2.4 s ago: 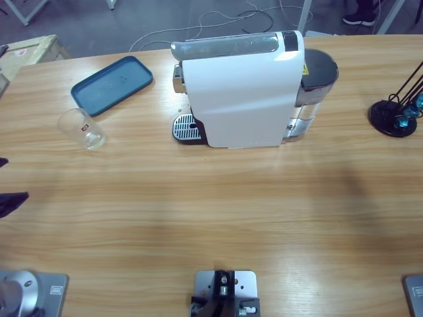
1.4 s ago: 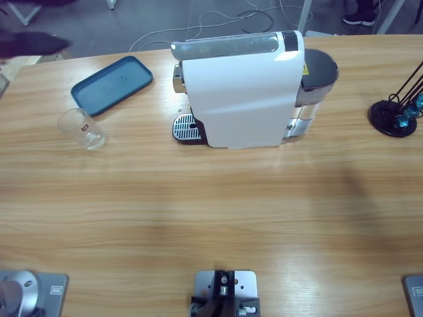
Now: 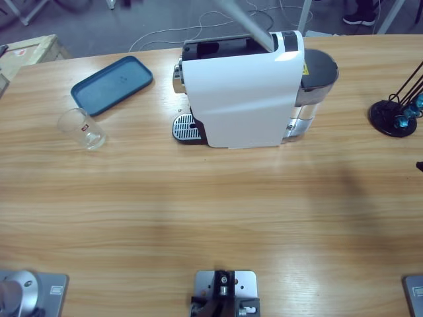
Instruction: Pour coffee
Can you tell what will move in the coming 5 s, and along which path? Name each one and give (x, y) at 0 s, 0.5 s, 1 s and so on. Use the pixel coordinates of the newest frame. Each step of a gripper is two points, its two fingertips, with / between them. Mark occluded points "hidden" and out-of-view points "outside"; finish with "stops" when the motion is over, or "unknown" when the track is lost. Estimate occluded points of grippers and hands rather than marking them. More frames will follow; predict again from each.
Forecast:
silver coffee machine lever: (238, 15) (254, 16) (269, 18) (276, 18) stops
left gripper: outside outside (35, 140)/(66, 180) (31, 139)/(62, 179) (28, 139)/(58, 179) (27, 140)/(58, 180) (27, 141)/(54, 179) stops
right gripper: (422, 132)/(416, 164) (422, 115)/(413, 141) (422, 98)/(409, 118) (422, 93)/(410, 106) (422, 94)/(412, 104) (422, 91)/(419, 101) (422, 91)/(419, 106) (422, 91)/(412, 105) (422, 92)/(410, 103) (422, 94)/(413, 104) (422, 92)/(416, 102)

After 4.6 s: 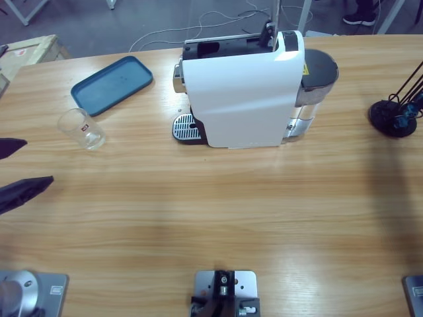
blue coffee capsule: (420, 100) (421, 97) hidden hidden (244, 12) (207, 18) (193, 33) (204, 40) hidden hidden hidden
right gripper: (422, 94)/(414, 104) (422, 92)/(416, 102) outside outside (250, 13)/(242, 29) (214, 17)/(210, 32) (200, 31)/(198, 47) (212, 34)/(209, 52) (217, 22)/(206, 56) outside outside

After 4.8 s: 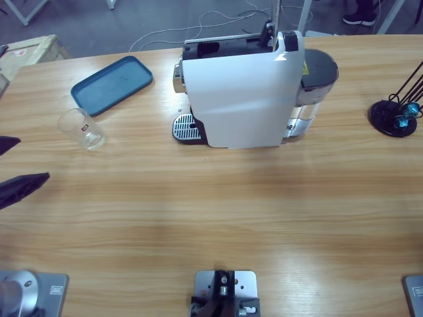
silver coffee machine lever: (276, 18) (275, 18) (274, 18) (274, 18) (259, 17) (236, 27) (221, 37) (223, 42) (225, 46) stops
left gripper: (20, 139)/(50, 174) (20, 139)/(49, 174) (20, 139)/(49, 174) (20, 139)/(49, 173) (20, 139)/(49, 173) (20, 139)/(49, 173) (20, 139)/(49, 173) (12, 135)/(42, 164) (21, 129)/(43, 143) (60, 123)/(71, 125) (92, 124)/(102, 127)
right gripper: outside outside outside outside outside outside (185, 16)/(182, 34) (195, 10)/(196, 28) (299, 47)/(280, 71) (401, 108)/(357, 139) (405, 129)/(358, 161)

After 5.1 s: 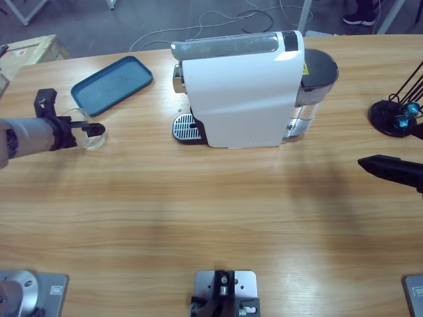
clear glass cup: (83, 129) (83, 130) (132, 116) (169, 111) (177, 114) stops
left gripper: (96, 125)/(106, 129) (95, 131)/(105, 134) (138, 113)/(151, 127) (170, 107)/(183, 127) (179, 109)/(193, 129) (179, 106)/(195, 133) (145, 99)/(167, 129) (93, 114)/(120, 142) (84, 116)/(112, 144) (86, 117)/(115, 145) (88, 118)/(116, 145)
right gripper: (405, 129)/(358, 161) (405, 130)/(358, 161) (409, 132)/(362, 163) (411, 133)/(364, 164) (411, 133)/(364, 164) (411, 133)/(364, 164) (417, 129)/(369, 161) outside outside (295, 9)/(293, 13) (290, 23)/(287, 27)

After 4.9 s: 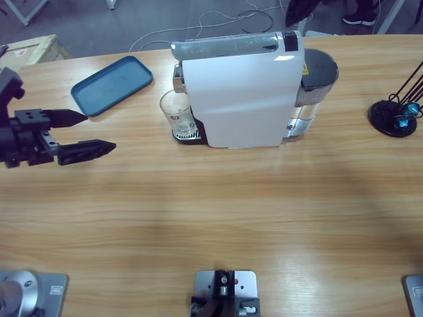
left gripper: (88, 118)/(116, 145) (89, 118)/(117, 145) (89, 119)/(117, 146) (89, 119)/(117, 146) (89, 119)/(117, 146) (90, 117)/(118, 145) (87, 118)/(115, 148) (83, 120)/(109, 152) (81, 121)/(106, 155) (84, 122)/(109, 155) (86, 121)/(112, 154)
right gripper: (290, 22)/(287, 26) (290, 24)/(287, 28) (290, 28)/(287, 32) (293, 20)/(291, 24) (291, 22)/(289, 26) (288, 26)/(286, 30) (324, 60)/(316, 72) (386, 112)/(368, 137) (422, 148)/(400, 180) (422, 155)/(402, 188) (422, 157)/(401, 190)

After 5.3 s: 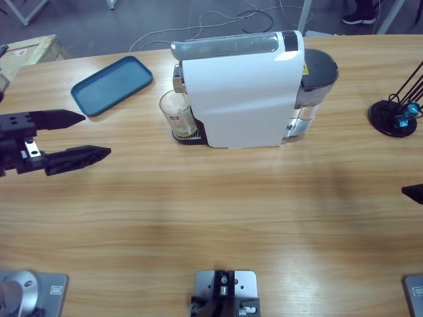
clear glass cup: (178, 114) (178, 114) (178, 114) (178, 114) (178, 114) (178, 114) (150, 98) (121, 82) (98, 70) (99, 74) (100, 75)
left gripper: (85, 118)/(111, 151) (87, 114)/(113, 146) (117, 82)/(139, 120) (162, 87)/(178, 118) (171, 89)/(186, 118) (180, 89)/(195, 120) (153, 77)/(165, 98) (126, 66)/(135, 77) (104, 57)/(111, 60) (104, 60)/(111, 64) (105, 62)/(112, 66)
right gripper: (422, 157)/(402, 190) (422, 157)/(402, 190) (422, 157)/(402, 190) (422, 158)/(401, 192) (422, 158)/(400, 192) (422, 158)/(399, 192) (422, 156)/(397, 189) (422, 153)/(395, 186) stops

